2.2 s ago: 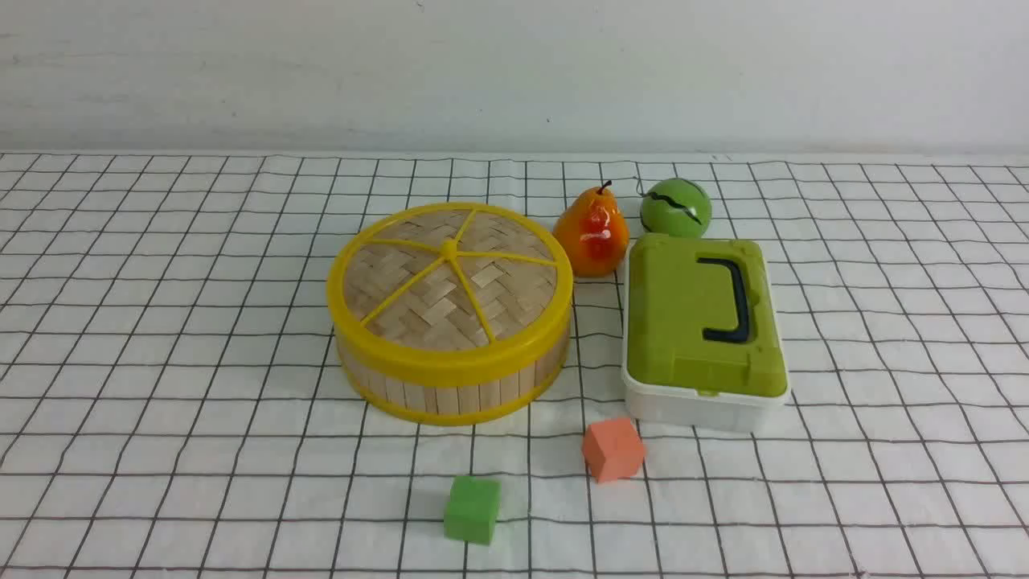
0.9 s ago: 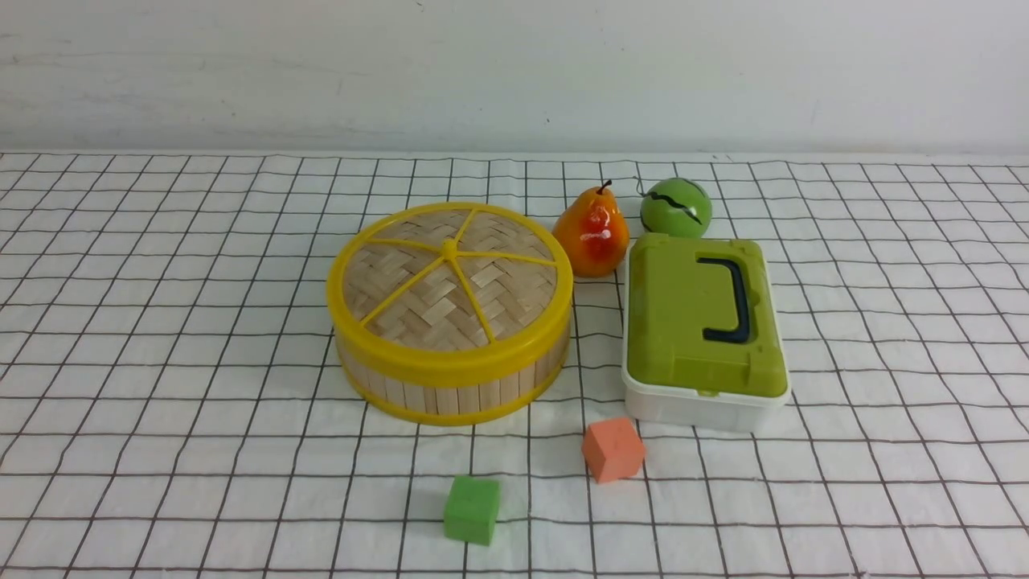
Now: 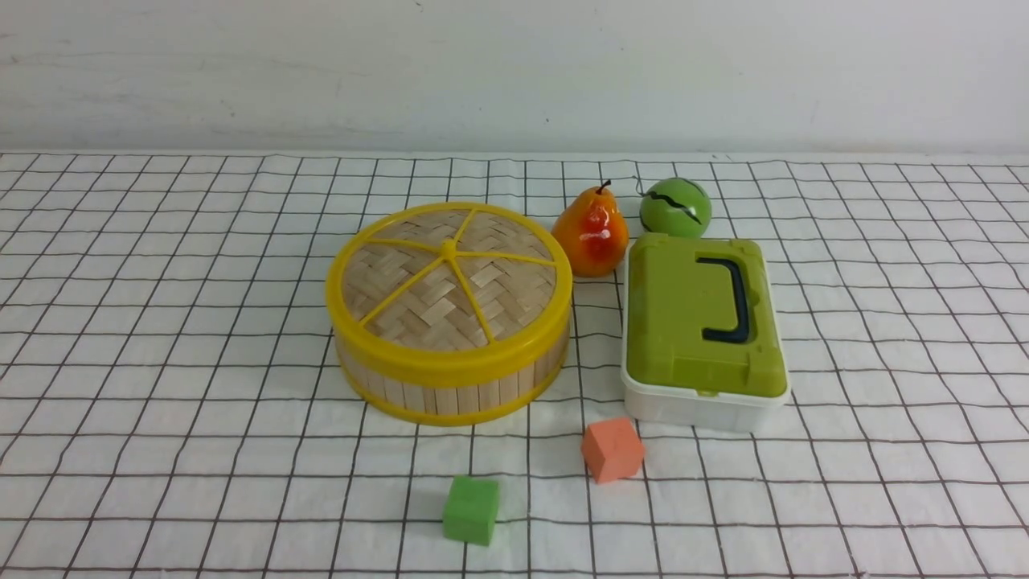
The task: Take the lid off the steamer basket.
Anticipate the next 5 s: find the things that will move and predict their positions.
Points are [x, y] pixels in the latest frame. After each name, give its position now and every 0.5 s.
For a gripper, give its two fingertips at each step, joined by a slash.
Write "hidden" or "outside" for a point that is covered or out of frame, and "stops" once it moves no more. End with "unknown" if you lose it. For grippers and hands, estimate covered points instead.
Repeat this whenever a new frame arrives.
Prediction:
yellow-rimmed woven steamer lid: [450, 289] [450, 289] [450, 289] [450, 289] [449, 289] [449, 289] [348, 163] [237, 261] [215, 309] [213, 325] [212, 331]
robot's left gripper: outside outside [290, 378]/[290, 378] [421, 247]/[422, 247] [452, 226]/[485, 229] [451, 240]/[463, 241] [384, 115]/[399, 117] [194, 207]/[208, 205] [204, 261]/[224, 260] [186, 256]/[208, 256] [168, 226]/[193, 225]

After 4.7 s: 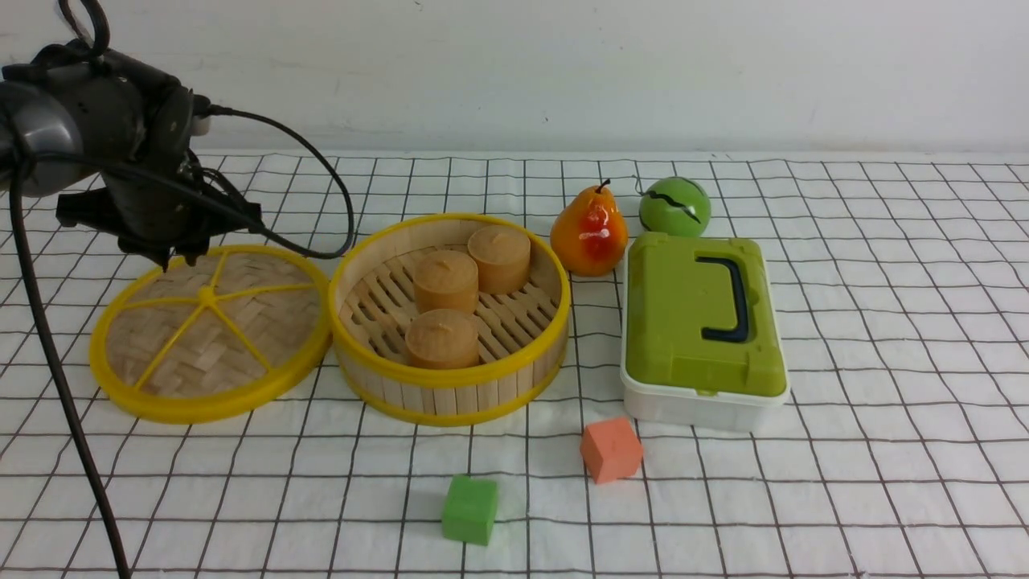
robot's left gripper: [179, 254]/[203, 254] [149, 125]/[177, 121] [139, 102]/[139, 102] [176, 496]/[176, 496] outside outside outside stops

